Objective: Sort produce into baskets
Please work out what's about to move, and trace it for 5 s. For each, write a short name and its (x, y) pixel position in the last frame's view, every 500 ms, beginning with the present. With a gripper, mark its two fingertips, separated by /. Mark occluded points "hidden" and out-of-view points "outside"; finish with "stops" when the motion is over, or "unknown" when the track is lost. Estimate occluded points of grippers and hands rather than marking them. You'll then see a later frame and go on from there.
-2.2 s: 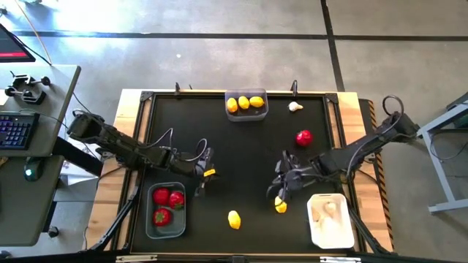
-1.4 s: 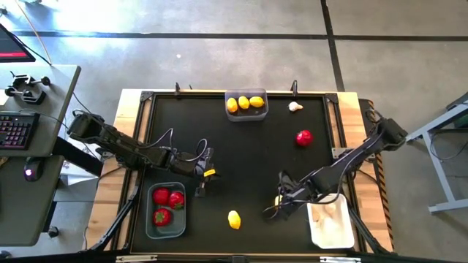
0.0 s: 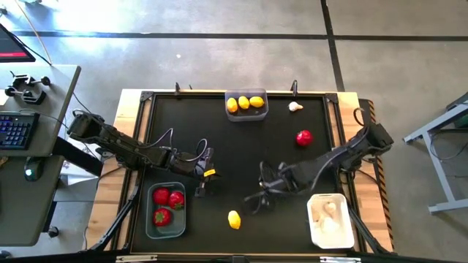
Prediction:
left gripper: (220, 175)/(219, 178) (220, 175)/(219, 178) (220, 175)/(220, 178) (221, 175)/(220, 178) (221, 175)/(220, 178) (221, 175)/(221, 178) (223, 174)/(222, 177) (217, 172)/(216, 178) (201, 165)/(197, 178) (190, 155)/(186, 175) (190, 150)/(186, 168)
right gripper: (268, 183)/(273, 194) (257, 129)/(257, 140) (257, 118)/(258, 129) (258, 107)/(259, 118) (257, 103)/(258, 117) (257, 102)/(257, 118) (249, 109)/(250, 123) (241, 132)/(242, 139) (247, 153)/(247, 156) (252, 161)/(252, 163) (252, 160)/(252, 162)

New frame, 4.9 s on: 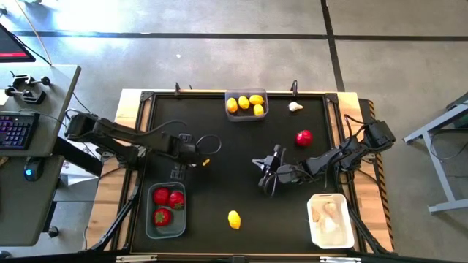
white garlic bulb: hidden hidden (192, 162) (192, 163) (197, 164) (213, 166) (224, 166) (228, 161) (232, 154) (233, 156) (238, 153)
left gripper: (189, 149)/(186, 169) (192, 154)/(188, 166) (194, 157)/(190, 165) (194, 158)/(190, 166) (199, 160)/(194, 167) (214, 163)/(210, 168) (224, 163)/(221, 167) (227, 158)/(224, 162) (230, 151)/(228, 155) stops
right gripper: (252, 160)/(252, 162) (252, 160)/(252, 162) (252, 160)/(252, 162) (252, 160)/(252, 162) (252, 160)/(252, 163) (250, 162)/(250, 166) (246, 162)/(245, 170) (241, 156)/(237, 169) (235, 147)/(231, 164) (231, 146)/(228, 162) (238, 146)/(235, 159)

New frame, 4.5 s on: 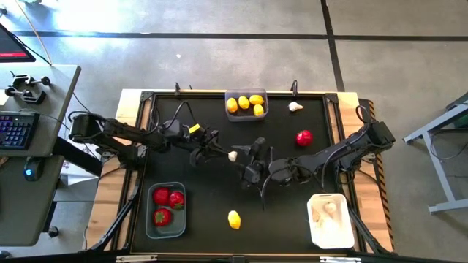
white garlic bulb: (233, 156) (238, 153) (244, 151) (259, 160) (293, 191) (320, 215) (328, 222) hidden hidden hidden (336, 218)
left gripper: (230, 153)/(229, 156) (231, 152)/(229, 156) (232, 150)/(229, 156) (233, 151)/(229, 158) (232, 154)/(228, 163) (231, 159)/(227, 167) (230, 163)/(227, 171) (230, 165)/(227, 173) (230, 167)/(227, 174) (225, 179)/(222, 185) (222, 187)/(220, 191)
right gripper: (231, 146)/(228, 162) (238, 146)/(235, 159) (244, 145)/(241, 156) (260, 155)/(256, 164) (295, 186)/(292, 196) (320, 210)/(321, 220) (326, 217)/(330, 226) (327, 213)/(333, 227) (328, 211)/(333, 227) (314, 207)/(317, 217) (282, 193)/(283, 198)

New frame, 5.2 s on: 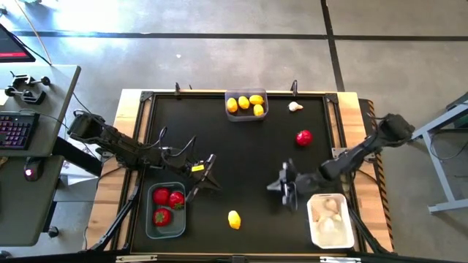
red tomato: (304, 138) (304, 138) (304, 138) (304, 138) (305, 137) (310, 134) (319, 133) (323, 131) stops
right gripper: (267, 186)/(267, 189) (270, 141)/(270, 152) (292, 127)/(292, 145) (303, 126)/(302, 146) (306, 126)/(304, 146) (309, 126)/(308, 142) (314, 127)/(313, 139) (316, 126)/(315, 138) (318, 122)/(317, 140) (320, 122)/(320, 141) (322, 123)/(323, 142)

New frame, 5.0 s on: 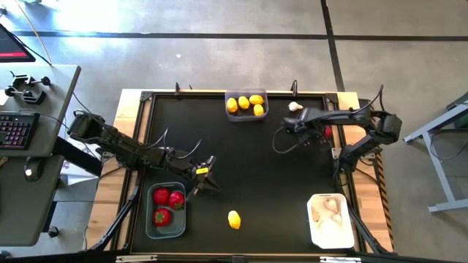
red tomato: (324, 132) (324, 133) (324, 133) hidden (253, 159) (225, 183) (192, 203) (180, 208) (178, 206) (176, 215) (175, 224)
left gripper: (221, 188)/(219, 191) (221, 188)/(219, 191) (221, 188)/(219, 191) (216, 186)/(214, 190) (210, 183)/(207, 189) (202, 181)/(199, 187) (188, 180)/(186, 186) stops
right gripper: (322, 123)/(323, 142) (323, 124)/(324, 141) (315, 124)/(316, 140) (287, 130)/(286, 146) (254, 151)/(251, 167) (226, 174)/(226, 191) (191, 195)/(196, 211) (178, 200)/(184, 215) (176, 198)/(181, 214) (175, 196)/(181, 214) (178, 194)/(184, 212)

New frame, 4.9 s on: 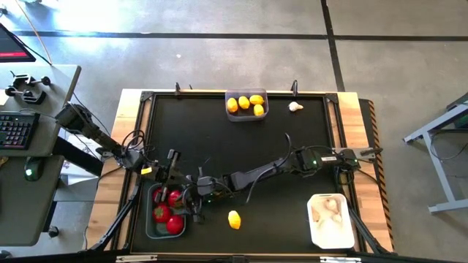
left gripper: (187, 178)/(185, 184) (192, 173)/(190, 177) (196, 168)/(195, 172) (197, 170)/(197, 174) (197, 170)/(196, 173) (198, 168)/(198, 172) (200, 168)/(199, 172) (200, 168)/(199, 171) (200, 167)/(200, 171) (202, 165)/(201, 169) (203, 162)/(203, 165)
right gripper: (175, 195)/(181, 215) (189, 188)/(193, 201) (204, 184)/(208, 194) (227, 196)/(236, 212) (232, 209)/(240, 226) (230, 211)/(237, 227) (231, 205)/(236, 218) (235, 173)/(238, 185) (238, 140)/(240, 152) (240, 123)/(241, 135) (240, 116)/(241, 129)

